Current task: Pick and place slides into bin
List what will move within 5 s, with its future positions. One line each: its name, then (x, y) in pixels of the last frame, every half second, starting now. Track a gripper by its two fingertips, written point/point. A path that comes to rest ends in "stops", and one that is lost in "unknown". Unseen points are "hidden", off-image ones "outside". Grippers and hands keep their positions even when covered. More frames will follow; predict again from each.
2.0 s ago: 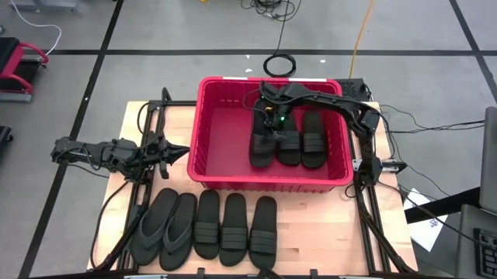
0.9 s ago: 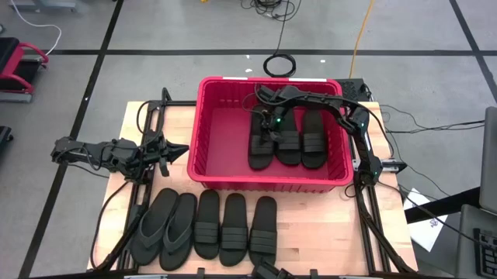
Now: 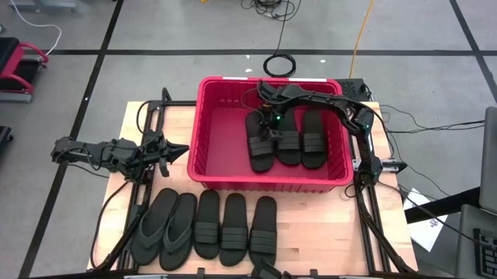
right gripper: (259, 133)/(262, 141) (256, 124)/(259, 134) (259, 126)/(262, 136) (260, 127)/(263, 137) (261, 128)/(263, 139) (262, 130)/(265, 138) (264, 130)/(265, 137) (263, 119)/(269, 130) (267, 104)/(275, 117) (279, 120)/(287, 129) (290, 161)/(295, 166)

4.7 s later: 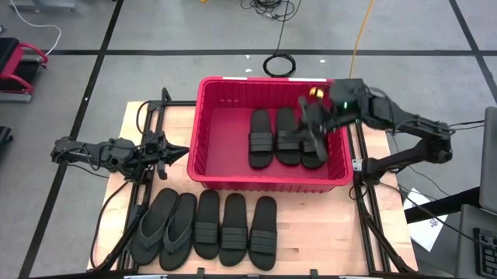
black slide sandal: (263, 233) (263, 233) (263, 233) (263, 233) (263, 233) (263, 233) (263, 233) (263, 233) (264, 235) (270, 236) (275, 198)
left gripper: (189, 149)/(189, 150) (186, 140)/(186, 142) (183, 136)/(183, 139) (185, 144)/(185, 146) (187, 158)/(187, 161) (187, 166)/(187, 168) stops
right gripper: (286, 135)/(293, 142) (294, 178)/(296, 181) (304, 208)/(306, 210) (284, 206)/(285, 209) (267, 217)/(269, 224) (259, 223)/(263, 232) (260, 224)/(264, 234) (263, 228)/(266, 235) (265, 234)/(266, 237) (268, 236)/(270, 240) (271, 212)/(272, 216)

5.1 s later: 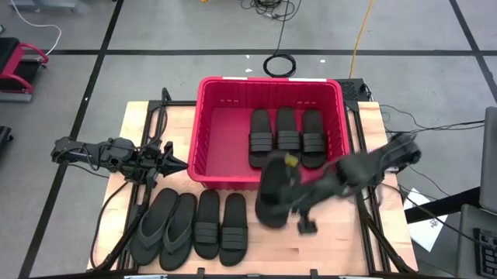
black slide sandal: (276, 190) (290, 114) (253, 104) (237, 122) (237, 129) (235, 133) (237, 136) stops
left gripper: (189, 165)/(189, 167) (189, 157)/(189, 159) (190, 159)/(190, 160) (191, 163)/(191, 165) (191, 160)/(191, 162) (191, 159)/(191, 160) (191, 159)/(191, 160) (191, 159)/(191, 160) (191, 159)/(191, 160) (191, 159)/(191, 160) (177, 142)/(177, 144)
right gripper: (271, 207)/(273, 211) (291, 129)/(292, 133) (257, 113)/(259, 116) (243, 124)/(245, 128) (242, 131)/(244, 135) (241, 134)/(243, 138) (242, 136)/(244, 140) (241, 134)/(244, 140) (239, 127)/(242, 137) (236, 110)/(243, 115) (271, 127)/(274, 131)

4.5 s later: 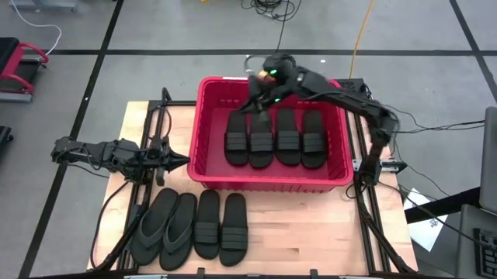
left gripper: (191, 159)/(191, 160) (177, 142)/(177, 144) (169, 128)/(169, 130) (189, 130)/(189, 133) (208, 157)/(208, 159) (223, 184)/(222, 186) (230, 210)/(228, 214) (234, 222)/(228, 227) (237, 225)/(227, 232) (236, 229)/(229, 234) (235, 233)/(230, 235)
right gripper: (236, 110)/(243, 115) (271, 127)/(274, 131) (304, 142)/(305, 145) (330, 146)/(330, 148) (333, 141)/(333, 143) (338, 147)/(338, 150) (340, 152)/(340, 155) stops

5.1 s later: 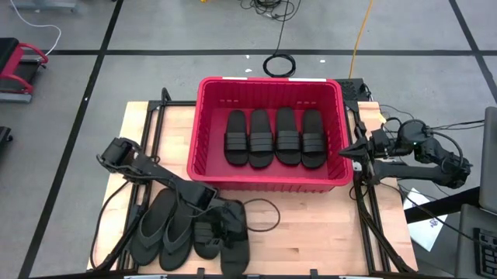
black slide sandal: (235, 238) (220, 211) (245, 118) (270, 96) (280, 79) (284, 72) (294, 75) (296, 77) (294, 78) (291, 77) (290, 76)
left gripper: (235, 233)/(231, 236) (223, 211)/(220, 214) (245, 128)/(243, 130) (270, 104)/(267, 106) (281, 86)/(279, 90) (286, 80)/(284, 84) (294, 82)/(292, 86) (296, 84)/(294, 88) (293, 85)/(290, 89) stops
right gripper: (338, 151)/(338, 153) (337, 150)/(337, 153) (338, 149)/(338, 151) (337, 126)/(337, 128) (328, 112)/(327, 117) (320, 102)/(316, 111) (322, 91)/(313, 102) (322, 88)/(313, 102) (321, 90)/(314, 103) (317, 91)/(311, 105) (315, 91)/(310, 103)

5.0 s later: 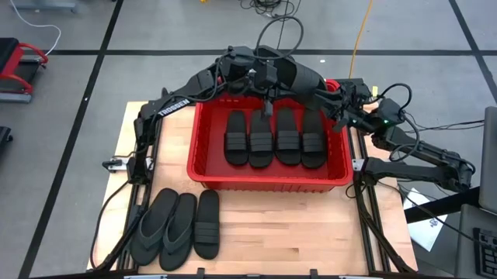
black slide sandal: (290, 76) (288, 73) (288, 72) (287, 71) (283, 70) (280, 69) (277, 70) (278, 73) (275, 71) (271, 68) (269, 70)
left gripper: (290, 86)/(288, 90) (289, 81)/(287, 85) (288, 81)/(285, 85) (287, 81)/(284, 84) (283, 80)/(281, 84) (279, 79)/(277, 83) (277, 80)/(275, 84) (277, 83)/(275, 87) (273, 82)/(272, 86) (272, 80)/(270, 85) (269, 79)/(269, 91)
right gripper: (315, 91)/(310, 103) (315, 87)/(307, 100) (312, 87)/(305, 98) (310, 87)/(304, 97) (306, 81)/(302, 90) (303, 75)/(300, 84) (299, 71)/(298, 79) (298, 77)/(296, 83) (296, 77)/(290, 86) (292, 74)/(287, 81) (290, 75)/(288, 78)

